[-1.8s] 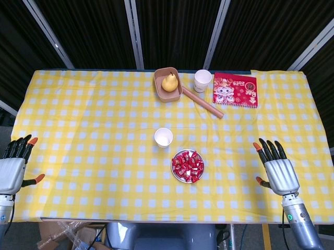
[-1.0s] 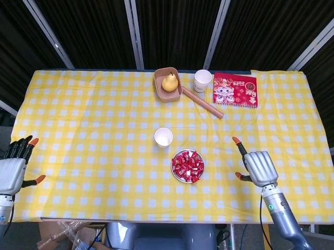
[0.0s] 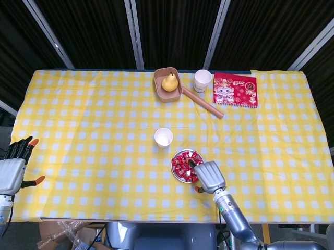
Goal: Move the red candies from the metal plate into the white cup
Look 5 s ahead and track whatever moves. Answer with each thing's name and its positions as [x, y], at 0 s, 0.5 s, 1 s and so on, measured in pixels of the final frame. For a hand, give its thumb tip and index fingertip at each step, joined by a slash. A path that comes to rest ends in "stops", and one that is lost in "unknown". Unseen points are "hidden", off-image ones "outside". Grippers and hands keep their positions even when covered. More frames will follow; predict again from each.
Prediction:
red wrapped candy: [195, 178] [195, 178] [195, 178] [196, 178] [196, 178] [194, 176] [184, 162] [170, 144] [165, 140] stops
right robot hand: [195, 187]/[189, 161] [194, 182]/[194, 168] [195, 182]/[194, 171] [195, 182]/[195, 172] [194, 181]/[195, 175] [193, 178]/[194, 175] [184, 165]/[185, 162] [170, 148]/[171, 145] [163, 143]/[162, 135] [170, 151]/[167, 140] [185, 163]/[182, 155]

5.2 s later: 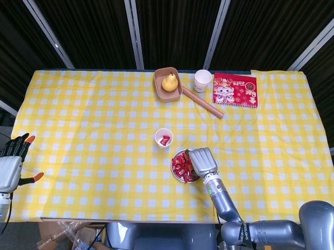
red wrapped candy: [193, 163] [193, 165] [189, 162] [178, 145] [168, 140] [162, 143] stops
red wrapped candy: [181, 159] [181, 159] [181, 159] [181, 159] [181, 159] [181, 159] [181, 159] [181, 160] [180, 162] [179, 164] [177, 153]
right robot hand: [190, 168]/[188, 160] [193, 168]/[192, 163] [187, 165]/[187, 161] [176, 146]/[177, 143] [167, 142]/[166, 139] [164, 139]/[162, 132] [175, 154]/[173, 146] [185, 169]/[183, 160] [183, 168]/[181, 159] [181, 166]/[181, 162] [180, 157]/[179, 153]

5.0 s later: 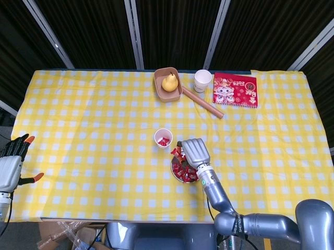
red wrapped candy: [177, 153] [169, 142] [164, 137] stops
right robot hand: [180, 157]/[179, 153] [171, 144]/[171, 139] [166, 137]/[164, 131] [175, 148]/[173, 142] [187, 164]/[185, 156] [188, 169]/[186, 161] [188, 168]/[187, 163] [187, 166]/[187, 162] [189, 166]/[187, 159] [194, 167]/[191, 157] [190, 166]/[188, 158]

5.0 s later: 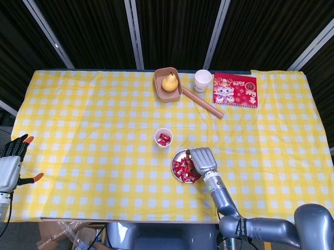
red wrapped candy: [189, 162] [184, 155] [168, 142] [165, 138] [166, 140] stops
red wrapped candy: hidden hidden hidden hidden hidden hidden hidden [197, 167] [196, 168] [194, 167] [182, 151]
right robot hand: [190, 166]/[188, 158] [184, 159]/[182, 152] [168, 145]/[166, 139] [165, 142]/[162, 135] [170, 149]/[166, 140] [189, 166]/[184, 153] [196, 170]/[193, 158] [198, 172]/[195, 162] [197, 172]/[196, 164] [196, 170]/[193, 164] [184, 153]/[182, 147]

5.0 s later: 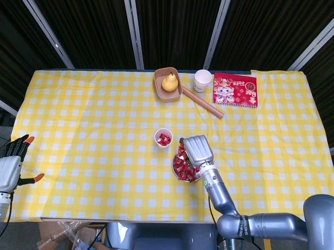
red wrapped candy: [182, 151] [166, 139] [162, 139] stops
red wrapped candy: [183, 176] [183, 176] [183, 176] [183, 176] [183, 176] [183, 176] [184, 177] [183, 177] [181, 168] [172, 149] [166, 140]
right robot hand: [184, 153]/[182, 147] [169, 142]/[168, 136] [169, 141]/[164, 131] [180, 160]/[175, 147] [191, 177]/[187, 164] [188, 181]/[184, 169] [186, 180]/[183, 173] [184, 180]/[182, 174] [182, 171]/[180, 166] [173, 152]/[172, 147] [168, 143]/[166, 136]

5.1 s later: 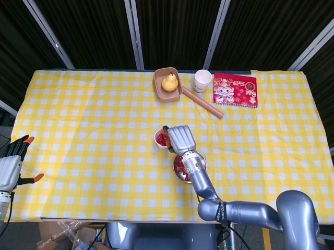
red wrapped candy: hidden hidden hidden [198, 170] [199, 170] [196, 169] [185, 157] [171, 144] [168, 140] [165, 140] [165, 140]
right robot hand: [168, 141]/[165, 134] [175, 152]/[171, 142] [187, 165]/[183, 153] [197, 174]/[194, 160] [200, 175]/[198, 165] [196, 173]/[194, 166] [185, 161]/[184, 154] [171, 148]/[169, 141] [168, 145]/[166, 137] [168, 149]/[164, 137] [183, 169]/[178, 156]

